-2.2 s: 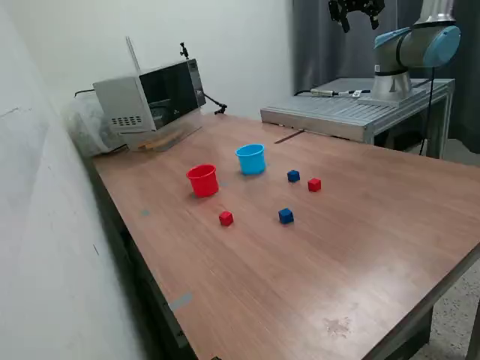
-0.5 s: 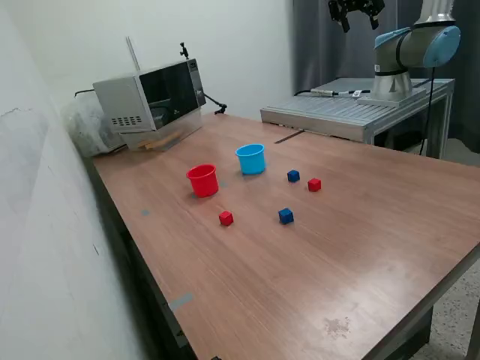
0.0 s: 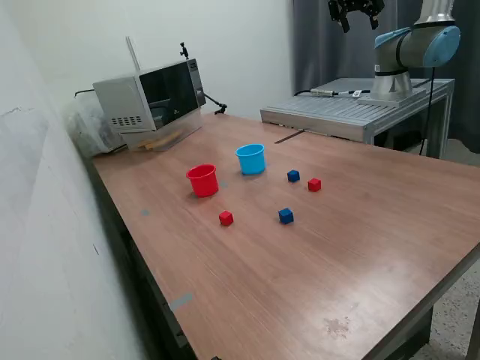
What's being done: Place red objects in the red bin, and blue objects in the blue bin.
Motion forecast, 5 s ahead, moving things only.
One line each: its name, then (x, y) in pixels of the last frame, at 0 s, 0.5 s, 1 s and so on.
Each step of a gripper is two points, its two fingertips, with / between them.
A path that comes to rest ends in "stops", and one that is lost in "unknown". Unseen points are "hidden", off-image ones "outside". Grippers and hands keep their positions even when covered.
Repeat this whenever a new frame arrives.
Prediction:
gripper: (349, 31)/(375, 28) (349, 31)/(375, 28) (349, 31)/(375, 28) (349, 31)/(375, 28) (349, 31)/(375, 28) (349, 31)/(375, 28) (349, 31)/(375, 28) (342, 32)/(369, 28) (309, 61)/(337, 55) (284, 97)/(307, 97) (277, 122)/(296, 126)

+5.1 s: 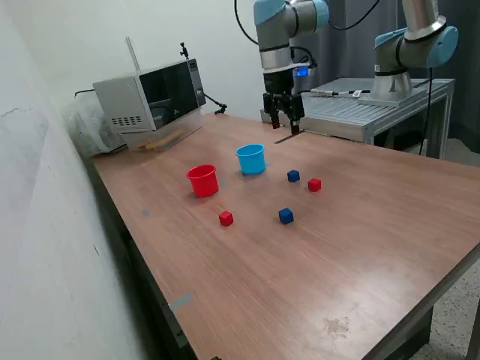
blue cube: (293, 176) (293, 176) (293, 176) (293, 176) (293, 175) (273, 153) (255, 135) hidden hidden hidden hidden
gripper: (278, 129)/(296, 134) (284, 158)/(302, 164) (284, 167)/(303, 174) (284, 169)/(303, 176) (294, 176)/(294, 176) (278, 154)/(278, 154) (256, 135)/(256, 135) (253, 135)/(253, 135) (249, 129)/(259, 136) (282, 136)/(303, 140) (295, 150)/(318, 151)

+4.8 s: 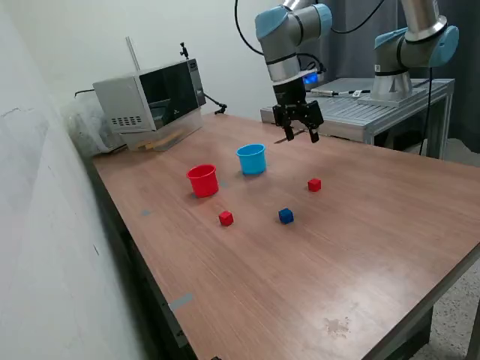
red cube: (314, 184) (314, 184) (314, 184) (314, 184) (314, 184) (314, 184) (298, 170) (263, 148) (232, 147) (200, 147) (197, 154)
gripper: (293, 141)/(315, 142) (297, 168)/(321, 171) (301, 184)/(324, 189) (300, 178)/(323, 183) (305, 177)/(329, 182) (319, 185)/(319, 185) (306, 176)/(306, 176) (259, 130)/(259, 130) (200, 109)/(200, 109) (195, 145)/(195, 145) (202, 162)/(202, 162)

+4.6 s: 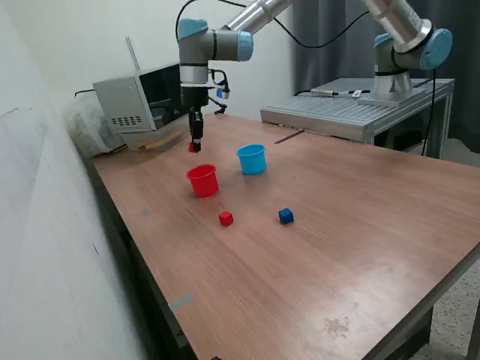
red cube: (226, 218) (226, 218) (226, 218) (226, 218) (226, 218) (226, 218) (226, 218) (226, 218) (222, 207) (213, 180) (206, 162)
gripper: (197, 151)/(197, 151) (201, 162)/(201, 162) (201, 161)/(201, 161) (203, 150)/(210, 159) (205, 159)/(219, 165) (217, 197)/(236, 204) (220, 211)/(240, 219) (220, 212)/(240, 220) (228, 219)/(228, 219) (216, 189)/(216, 189) (207, 157)/(207, 157)

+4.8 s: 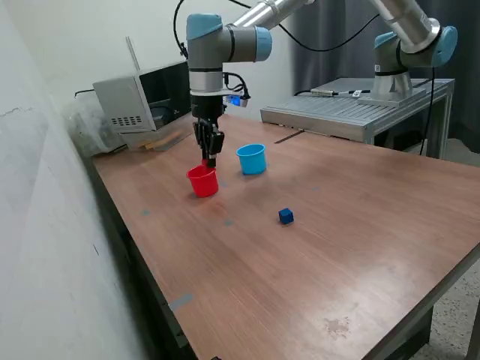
red cube: (208, 164) (204, 159) (201, 154) hidden hidden hidden hidden hidden hidden hidden hidden
blue cube: (286, 216) (286, 216) (286, 216) (286, 216) (286, 216) (286, 216) (286, 216) (286, 216) (286, 216) (286, 216) (275, 202)
gripper: (210, 166)/(210, 166) (205, 151)/(205, 151) (203, 155)/(203, 155) (199, 147)/(202, 161) (212, 147)/(219, 159) (255, 151)/(270, 160) (280, 174)/(300, 183) (282, 197)/(301, 208) (279, 207)/(298, 220) (287, 218)/(287, 218) (277, 204)/(277, 204)

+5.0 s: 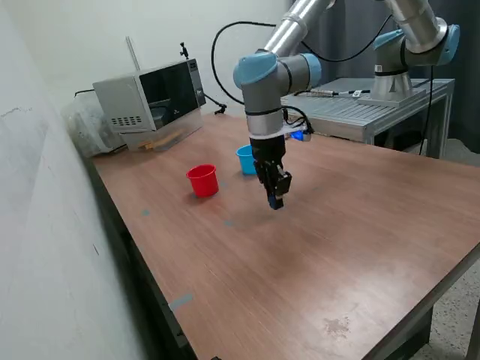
blue cube: (275, 202) (261, 166) (247, 131) (247, 133) (251, 142) hidden hidden hidden hidden hidden hidden
gripper: (277, 204)/(277, 204) (254, 149)/(254, 149) (244, 126)/(244, 126) (247, 132)/(247, 132) (249, 142)/(249, 142) (246, 129)/(250, 143) (286, 95)/(300, 106) (330, 63)/(351, 69) (351, 35)/(373, 39) (356, 28)/(378, 31) (356, 27)/(378, 31)

